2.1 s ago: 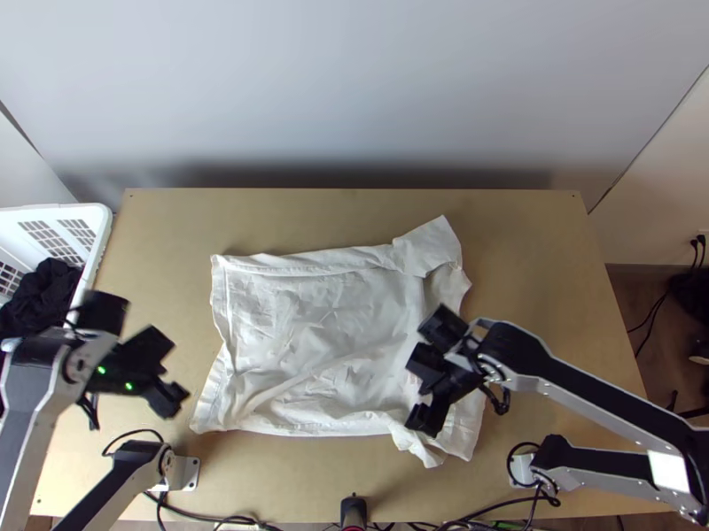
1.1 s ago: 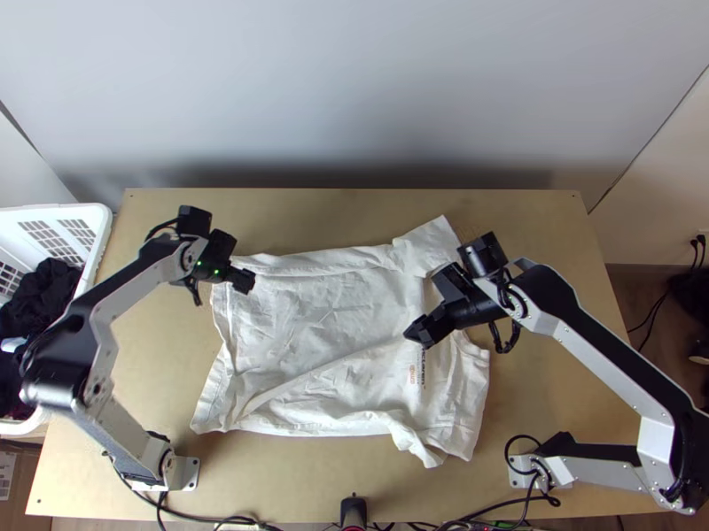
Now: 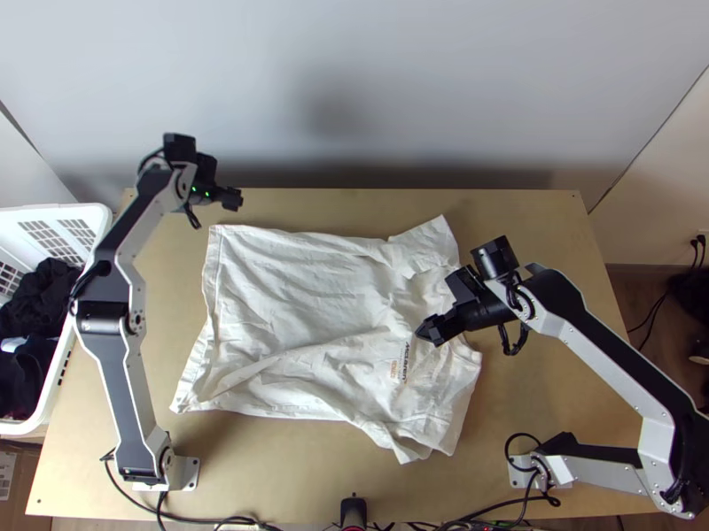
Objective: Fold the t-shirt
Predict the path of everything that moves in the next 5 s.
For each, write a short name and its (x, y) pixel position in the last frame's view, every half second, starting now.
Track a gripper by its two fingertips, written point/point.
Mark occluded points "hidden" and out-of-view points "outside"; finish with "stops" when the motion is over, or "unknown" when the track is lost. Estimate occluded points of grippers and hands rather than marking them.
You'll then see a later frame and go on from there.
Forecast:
robot's left gripper: (206, 192)/(237, 200) (180, 260)/(215, 269) (174, 327)/(209, 343) (181, 334)/(215, 352) (183, 355)/(216, 375) (182, 359)/(215, 379) (182, 351)/(215, 371) (183, 346)/(216, 366) (184, 344)/(216, 365) stops
robot's right gripper: (413, 335)/(442, 319) (416, 335)/(445, 318) (433, 404)/(459, 377) (445, 440)/(463, 400) (435, 447)/(447, 401) (435, 463)/(440, 416) (429, 430)/(437, 394) (428, 368)/(433, 359) (419, 351)/(443, 323) (406, 374)/(429, 344) (409, 368)/(413, 362)

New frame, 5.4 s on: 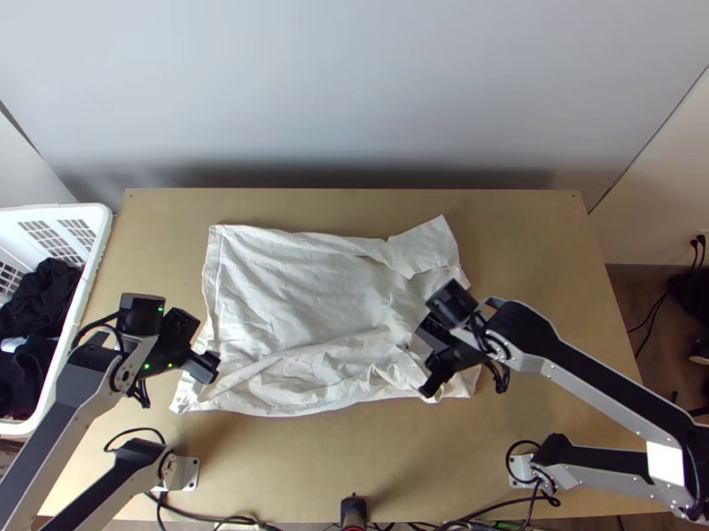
white printed t-shirt: (331, 317) (331, 317) (331, 317) (334, 323) (336, 329) (338, 333) stops
robot's left gripper: (188, 337)/(220, 359) (192, 334)/(223, 356) (192, 334)/(223, 356) (192, 333)/(223, 355) (194, 330)/(225, 352) (195, 331)/(225, 354) (191, 318)/(224, 338) (186, 257)/(222, 270) (197, 226)/(231, 236) stops
robot's right gripper: (425, 368)/(425, 368) (413, 382)/(432, 359) (407, 370)/(411, 366) (434, 389)/(434, 389) (443, 427)/(443, 427) (430, 483)/(435, 470) (398, 468)/(418, 430) (389, 368)/(417, 345) (404, 304)/(436, 287) (412, 304)/(444, 289) (413, 306)/(445, 292)

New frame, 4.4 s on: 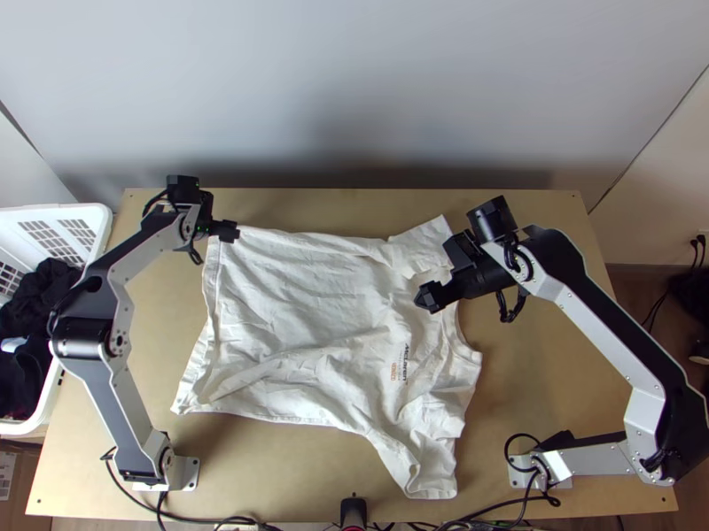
robot's left gripper: (197, 223)/(229, 231) (198, 228)/(229, 234) (205, 226)/(226, 231) (212, 237)/(226, 240) (221, 240)/(221, 240) (220, 238)/(220, 238) (220, 238)/(220, 238) (219, 238)/(219, 238) (217, 232)/(217, 232) (212, 224)/(212, 224) (220, 237)/(220, 237)
robot's right gripper: (411, 303)/(444, 289) (413, 306)/(445, 291) (417, 307)/(450, 293) (428, 291)/(462, 279) (422, 287)/(455, 274) (404, 284)/(435, 267) (400, 280)/(430, 261) (404, 271)/(423, 259) (416, 249)/(417, 249) (423, 226)/(424, 225) (432, 241)/(433, 241)

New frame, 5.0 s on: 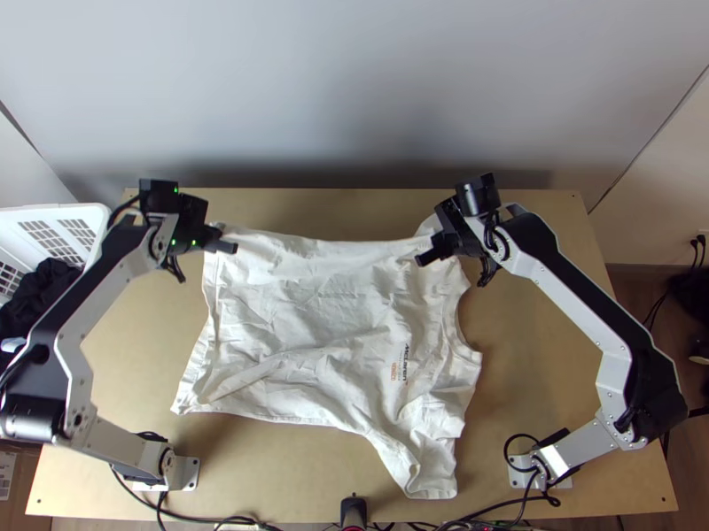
white printed t-shirt: (339, 337) (339, 342) (340, 347) (340, 353) stops
robot's left gripper: (220, 237)/(220, 237) (207, 252)/(207, 252) (202, 264)/(202, 264) (201, 269)/(201, 269) (214, 305)/(214, 305) (197, 324)/(221, 336) (182, 293)/(216, 301) (188, 296)/(221, 301) (189, 308)/(221, 314) (199, 292)/(227, 295) (218, 289)/(218, 289)
robot's right gripper: (432, 241)/(433, 241) (434, 263)/(435, 263) (436, 283)/(437, 283) (432, 318)/(433, 318) (427, 341)/(433, 337) (416, 343)/(441, 325) (414, 333)/(443, 314) (419, 334)/(448, 316) stops

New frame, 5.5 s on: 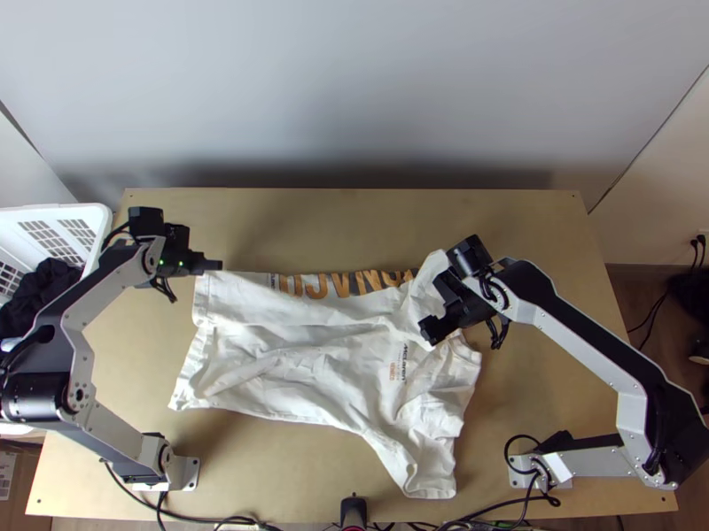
white printed t-shirt: (338, 353) (332, 347) (329, 344) stops
robot's left gripper: (206, 264)/(206, 264) (193, 246)/(207, 247) (189, 273)/(222, 277) (179, 340)/(213, 352) (163, 372)/(197, 389) (159, 380)/(191, 395) (179, 384)/(179, 384) (177, 378)/(177, 378) (174, 376)/(174, 376) stops
robot's right gripper: (419, 335)/(448, 317) (418, 334)/(447, 316) (419, 331)/(449, 314) (420, 328)/(450, 311) (427, 332)/(458, 314) (430, 350)/(460, 329) (425, 384)/(452, 355) (408, 439)/(423, 399) (384, 464)/(394, 421) (375, 464)/(381, 439) (385, 433)/(385, 432)

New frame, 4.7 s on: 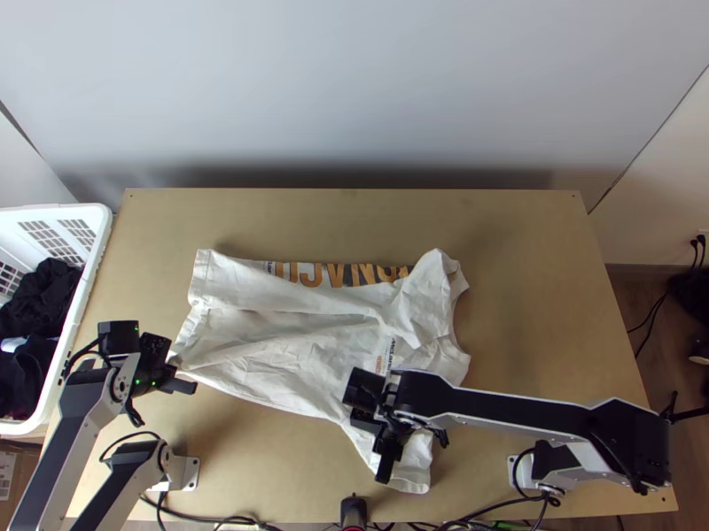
white printed t-shirt: (330, 344) (330, 337) (330, 329) (330, 322) (330, 317) (330, 311) (328, 307) (327, 303) stops
robot's left gripper: (172, 373)/(172, 373) (171, 372)/(171, 372) (167, 372)/(167, 372) (165, 366)/(165, 366) (172, 340)/(172, 340) (175, 301)/(175, 301) (181, 274)/(181, 274) (186, 265)/(186, 265) (194, 262)/(194, 262) (202, 263)/(202, 263) (189, 255)/(216, 265)
robot's right gripper: (379, 452)/(380, 449) (390, 415)/(390, 415) (393, 376)/(394, 375) (400, 353)/(401, 352) (401, 327)/(401, 326) (400, 291)/(400, 291) (396, 265)/(396, 265) (397, 252)/(397, 251) (398, 249)/(399, 249) (402, 253)/(403, 253) (390, 254)/(417, 245)

